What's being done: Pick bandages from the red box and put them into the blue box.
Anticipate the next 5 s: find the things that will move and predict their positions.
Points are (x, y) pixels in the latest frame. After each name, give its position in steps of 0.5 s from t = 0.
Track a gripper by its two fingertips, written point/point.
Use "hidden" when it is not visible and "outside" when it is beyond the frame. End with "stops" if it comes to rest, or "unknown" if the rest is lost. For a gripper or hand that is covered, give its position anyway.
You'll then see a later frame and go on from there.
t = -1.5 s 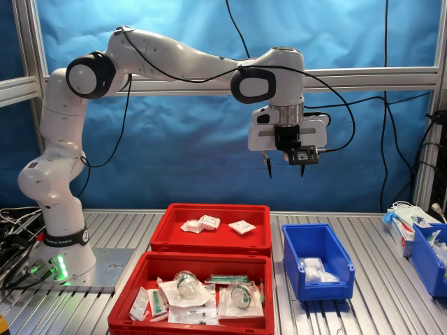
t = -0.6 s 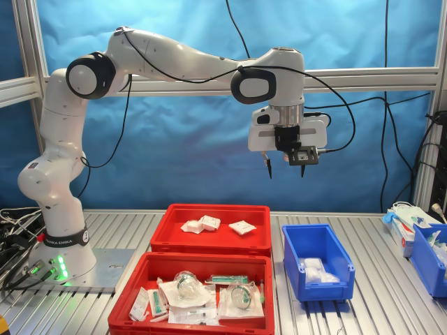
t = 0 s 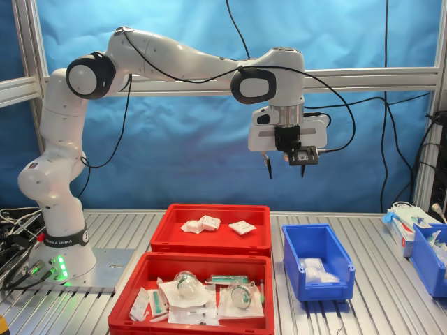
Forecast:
gripper: (271, 173)/(300, 172) (271, 173)/(300, 172) (271, 173)/(300, 172) (271, 173)/(300, 172) (271, 173)/(300, 172) (269, 175)/(298, 175) (257, 189)/(285, 191) (249, 193)/(275, 197) (247, 196)/(272, 198) (237, 197)/(261, 198) (229, 200)/(252, 199)

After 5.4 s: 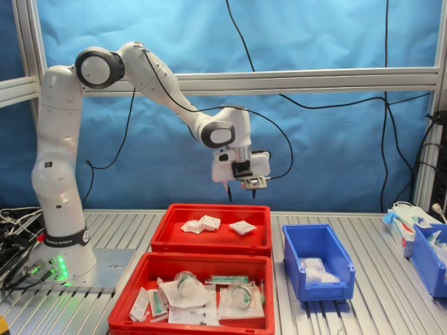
gripper: (233, 198)/(254, 195) (234, 209)/(255, 206) (237, 216)/(258, 212) (237, 216)/(256, 211) (235, 216)/(253, 211) (234, 221)/(252, 217) (232, 229)/(251, 225) (233, 230)/(251, 226) (233, 228)/(251, 224) (235, 224)/(249, 221) (239, 223)/(246, 221)

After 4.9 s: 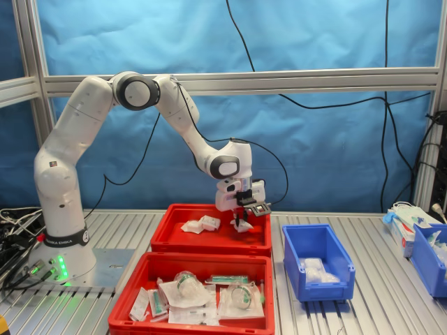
white bandage packet: (242, 225) (242, 225) (245, 222) (254, 211) (269, 195) (282, 192) (295, 203) (308, 214) (314, 224) stops
gripper: (237, 223)/(247, 221) (241, 222)/(244, 221) (241, 224)/(244, 223) (252, 207)/(255, 206) (269, 189)/(273, 188) (283, 173)/(288, 172) (304, 175)/(309, 174) (309, 201)/(314, 200) (310, 220)/(314, 219) stops

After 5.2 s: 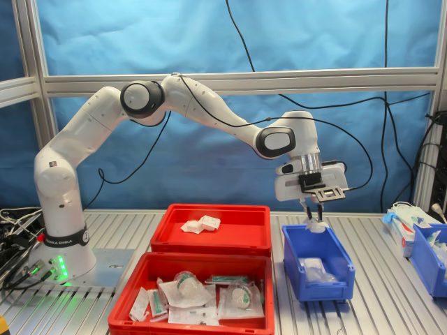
white bandage packet: (316, 225) (319, 251) (321, 266) stops
gripper: (313, 219)/(317, 218) (307, 220)/(323, 217) (302, 220)/(329, 216) (302, 220)/(329, 216) (303, 210)/(331, 205) (306, 198)/(333, 192) (308, 179)/(335, 170) (305, 155)/(330, 144) (302, 143)/(326, 131) (304, 134)/(329, 121) (300, 149)/(327, 138)

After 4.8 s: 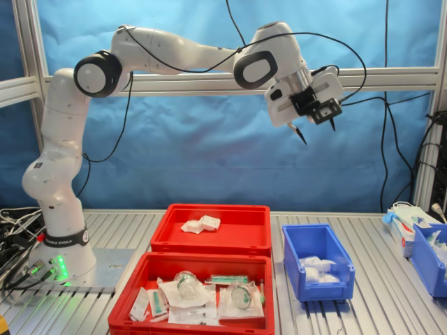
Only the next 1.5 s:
gripper: (304, 141)/(331, 129) (288, 163)/(316, 155) (268, 177)/(295, 172) (252, 187)/(279, 185)

